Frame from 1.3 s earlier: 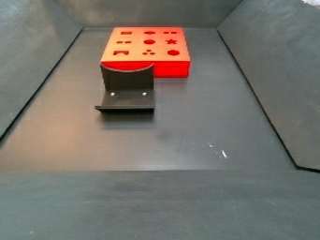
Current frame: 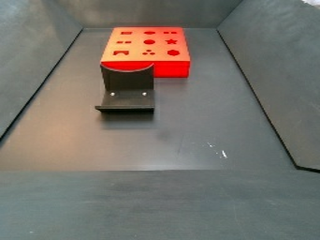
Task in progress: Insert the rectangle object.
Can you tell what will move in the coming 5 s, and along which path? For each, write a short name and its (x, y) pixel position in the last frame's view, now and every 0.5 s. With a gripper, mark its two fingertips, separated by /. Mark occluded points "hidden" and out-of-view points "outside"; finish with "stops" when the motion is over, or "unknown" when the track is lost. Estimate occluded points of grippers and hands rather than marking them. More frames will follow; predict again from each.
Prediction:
purple rectangular peg: hidden (154, 1) (153, 4) (147, 4) (141, 3) (137, 6) (134, 10) (131, 12) (127, 12) (123, 14) (121, 15)
robot gripper: outside outside outside outside outside outside outside (129, 5)/(130, 3) (125, 6)/(127, 3) (121, 7)/(123, 5) (119, 9)/(121, 7)

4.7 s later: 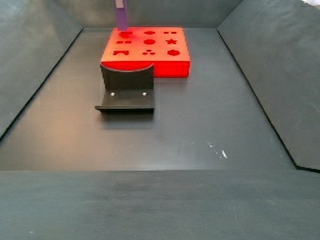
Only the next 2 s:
robot gripper: (119, 8)/(121, 5) (118, 10)/(121, 8) (125, 11)/(126, 9) (122, 13)/(125, 11) (121, 17)/(123, 14)

